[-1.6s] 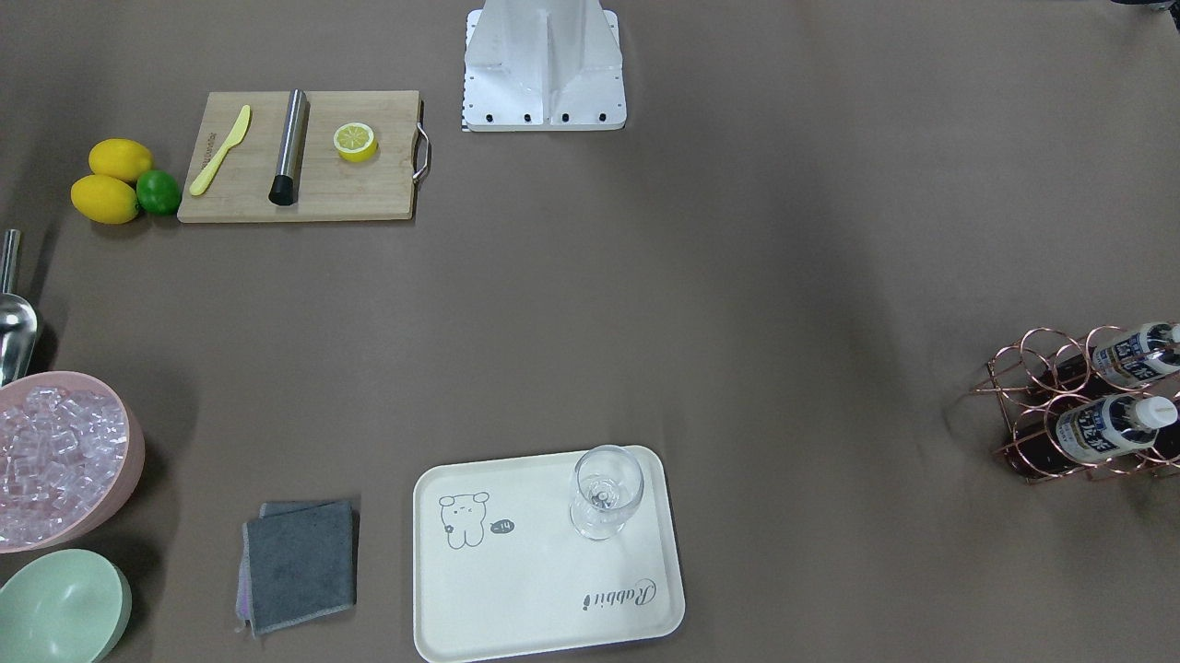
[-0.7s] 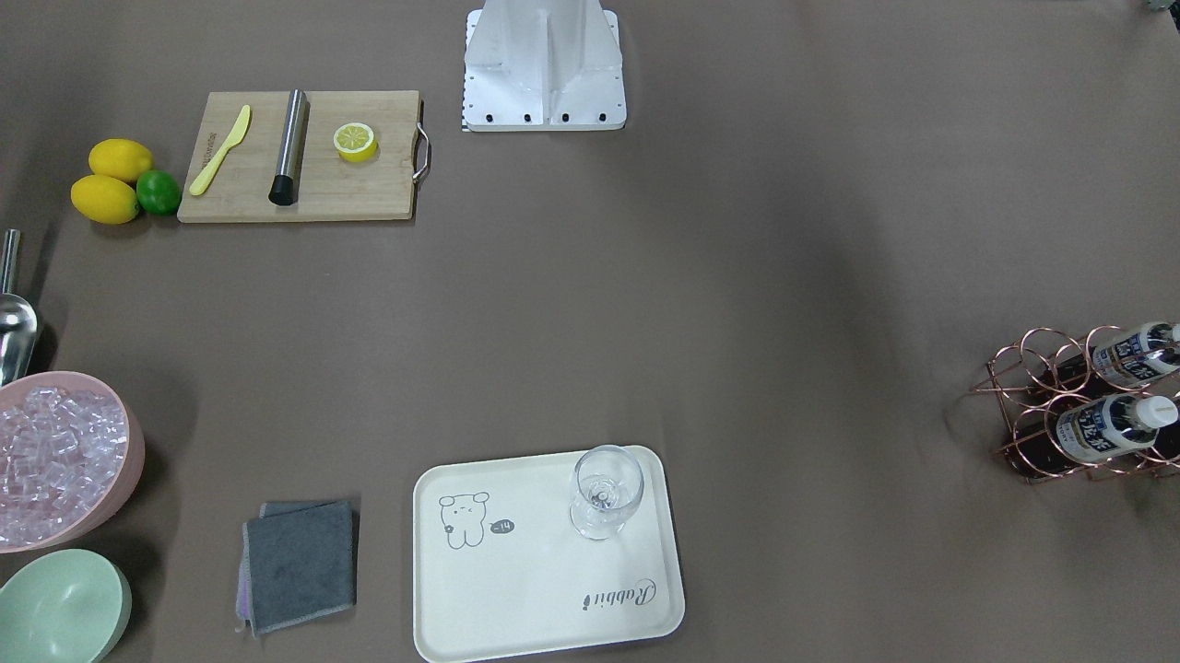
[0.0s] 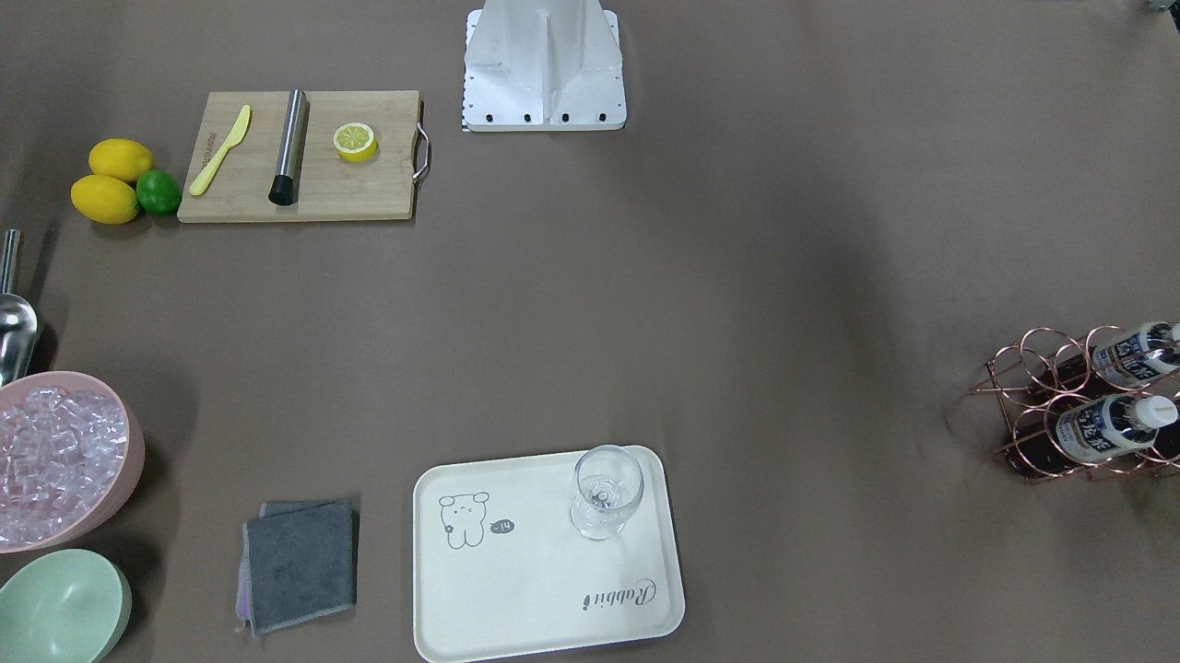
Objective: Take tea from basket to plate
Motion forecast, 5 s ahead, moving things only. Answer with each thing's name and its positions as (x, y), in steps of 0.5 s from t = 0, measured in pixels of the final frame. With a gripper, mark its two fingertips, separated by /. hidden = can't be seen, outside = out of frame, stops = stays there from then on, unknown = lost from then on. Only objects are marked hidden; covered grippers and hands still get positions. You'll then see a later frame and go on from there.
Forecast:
copper wire basket: (1103, 400) (1103, 400) (1103, 400) (1103, 400) (1101, 397) (1092, 397) (1075, 403) (1059, 409) (945, 376) (830, 342) (721, 317)
tea bottle with white cap: (1088, 435) (1088, 435) (1088, 435) (1088, 435) (1088, 437) (1077, 441) (1051, 448) (1024, 455) (891, 411) (759, 368) (656, 348)
tea bottle with white cap: (1112, 363) (1112, 363) (1112, 363) (1112, 363) (1109, 361) (1101, 361) (1087, 367) (1073, 372) (956, 340) (838, 307) (734, 278)
tea bottle with white cap: (1176, 442) (1176, 442) (1176, 442) (1176, 442) (1177, 440) (1177, 440) (1173, 446) (1169, 451) (1043, 423) (915, 393) (811, 361)
robot's left gripper: outside outside outside outside outside outside outside outside (1080, 323)/(1086, 346) (925, 270)/(927, 291) (803, 216)/(806, 237)

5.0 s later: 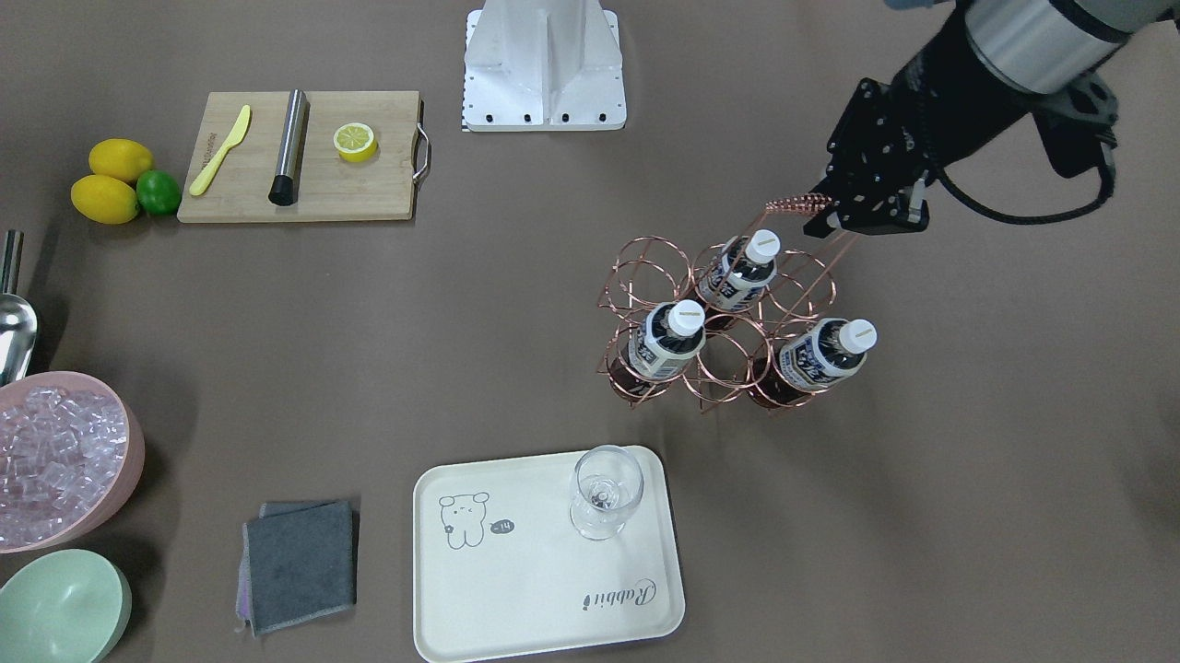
copper wire basket: (721, 317) (654, 283) (616, 271) (580, 261) (544, 251) (534, 247) stops
tea bottle with white cap: (656, 348) (588, 319) (549, 306) (512, 294) (476, 282) (466, 275) stops
tea bottle with white cap: (734, 278) (657, 246) (617, 234) (579, 224) (542, 214) (534, 209) stops
tea bottle with white cap: (811, 361) (741, 317) (699, 302) (659, 289) (620, 277) (608, 273) stops
robot's left gripper: (803, 216)/(806, 237) (687, 187)/(691, 206) (600, 167)/(602, 185) (544, 151)/(546, 167) stops
robot's right gripper: outside (32, 276)/outside (136, 290)/(66, 348) (159, 287)/(93, 351) (195, 294)/(135, 359) (258, 291)/(200, 361) (319, 293)/(262, 364) (397, 246)/(350, 318) (446, 241)/(401, 310) (460, 224)/(412, 293) (472, 210)/(426, 277)

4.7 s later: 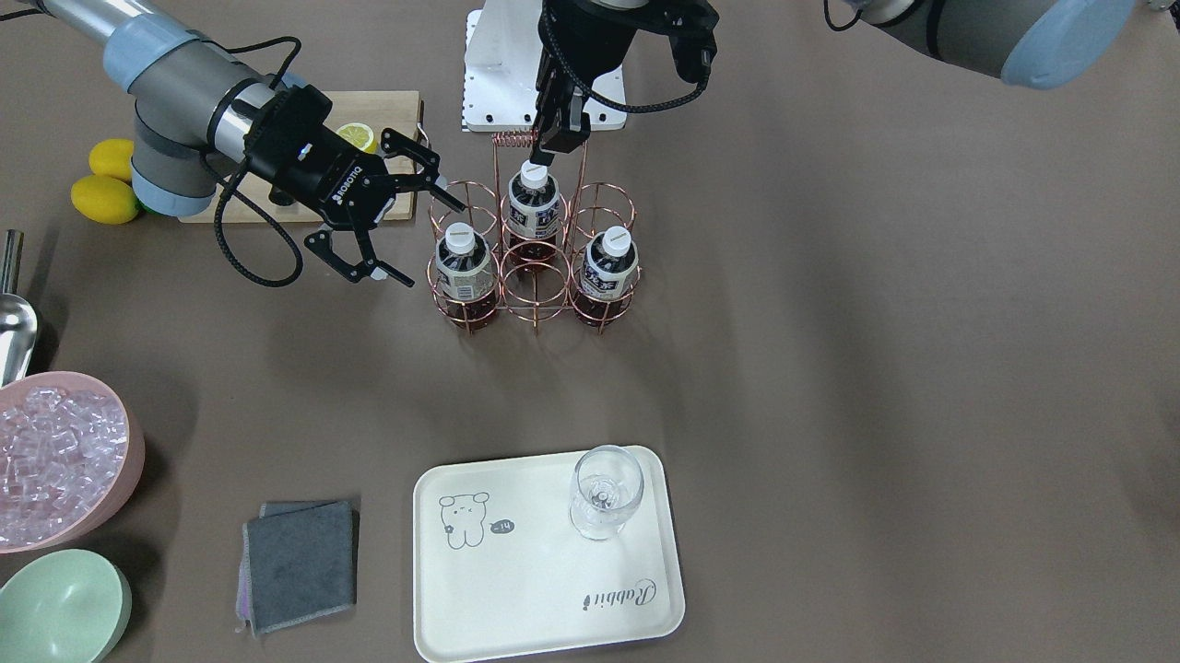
tea bottle with white cap: (465, 271) (465, 270) (466, 269) (466, 269) (466, 269) (466, 269) (466, 260) (466, 245) (466, 230) (464, 218) (459, 210)
robot's right gripper: (463, 214)/(416, 283) (477, 208)/(433, 274) (482, 208)/(439, 273) (482, 212)/(440, 274) (483, 220)/(446, 274) (481, 224)/(450, 269) (476, 238)/(460, 261) (473, 218)/(457, 242) (471, 189)/(455, 214) (466, 165)/(450, 190) (456, 155)/(439, 180)

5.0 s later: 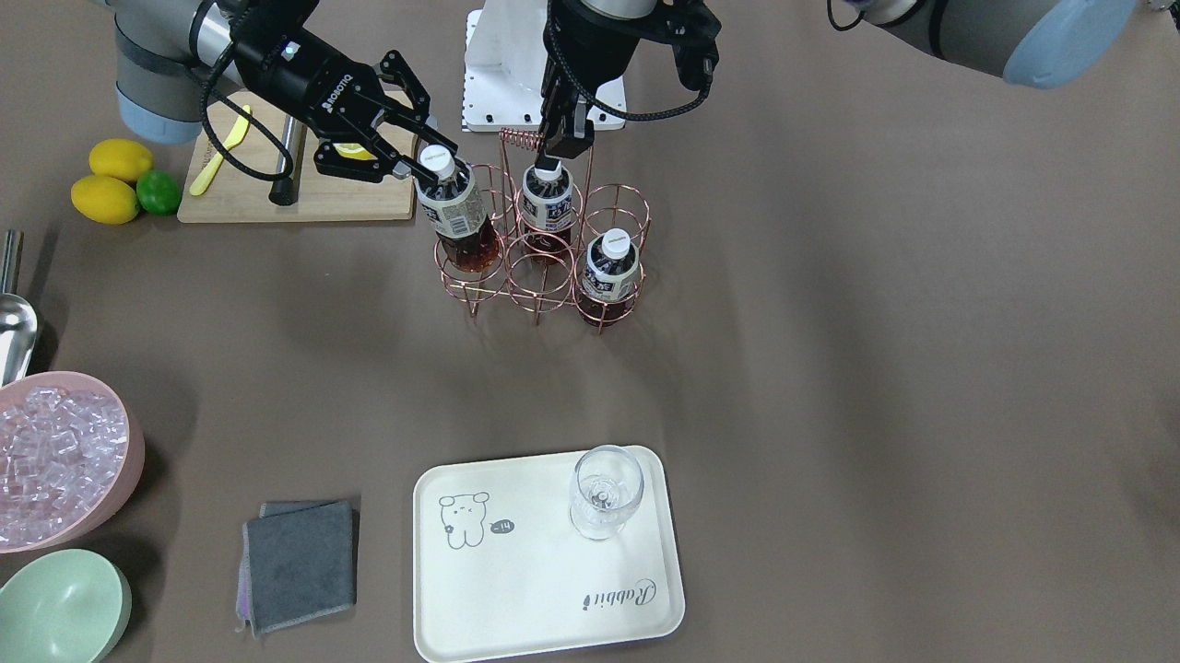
copper wire basket: (542, 241) (539, 245) (537, 247) (538, 248) (544, 254) (639, 288) (740, 323) (837, 345) (918, 327) (999, 309) (1046, 316)
tea bottle with white cap: (459, 210) (431, 217) (373, 242) (299, 310) (300, 411) (356, 452) (415, 490) (460, 520) (465, 521) stops
tea bottle with white cap: (546, 204) (540, 207) (537, 208) (541, 211) (551, 222) (647, 258) (748, 294) (846, 318) (937, 302) (1028, 285) (1077, 290)
tea bottle with white cap: (608, 273) (610, 270) (610, 269) (614, 275) (624, 295) (723, 339) (827, 384) (922, 414) (992, 398) (1062, 382) (1112, 389)
robot's left gripper: (544, 158)/(544, 173) (544, 158)/(545, 173) (544, 158)/(545, 173) (549, 162)/(550, 177) (578, 176)/(580, 193) (638, 181)/(640, 199) (781, 207)/(783, 226) (955, 239)/(954, 258) (1108, 238)/(1100, 254) outside outside
robot's right gripper: (456, 155)/(439, 180) (432, 145)/(413, 171) (371, 169)/(347, 196) (265, 238)/(235, 264) (281, 356)/(248, 385) (331, 452)/(297, 483) (413, 485)/(379, 515) (460, 494)/(430, 520) (478, 499)/(449, 522) (478, 502)/(449, 525) (491, 488)/(436, 531)

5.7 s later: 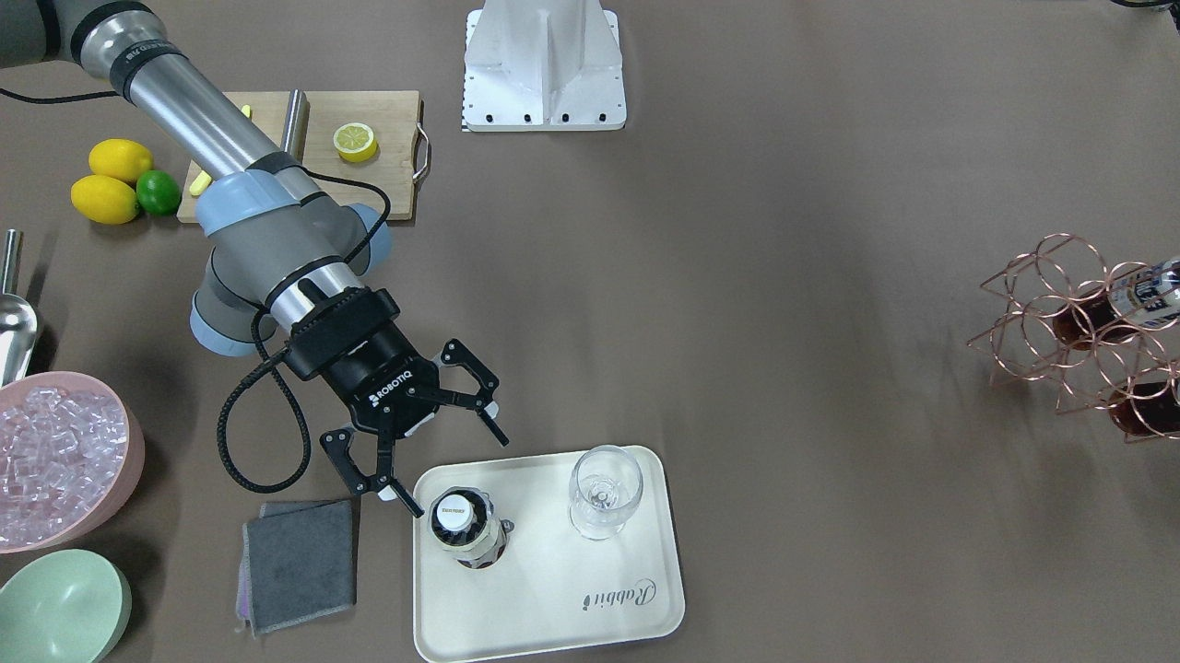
copper wire basket: (1099, 333) (1122, 350) (1137, 375) (1131, 400) (1122, 424) (1113, 446) (1107, 447) (1101, 447) stops
tea bottle with white cap: (1130, 304) (1155, 324) (1164, 349) (1153, 372) (1138, 394) (1124, 413) (1119, 413) (1115, 414) (1112, 412) stops
tea bottle with white cap: (1173, 405) hidden hidden hidden hidden (1178, 495) (1177, 495) (1177, 494) (1176, 490) stops
robot's right gripper: (502, 450)/(424, 514) (408, 391)/(312, 461) (198, 330)/(92, 374) (46, 264)/outside outside outside outside stops

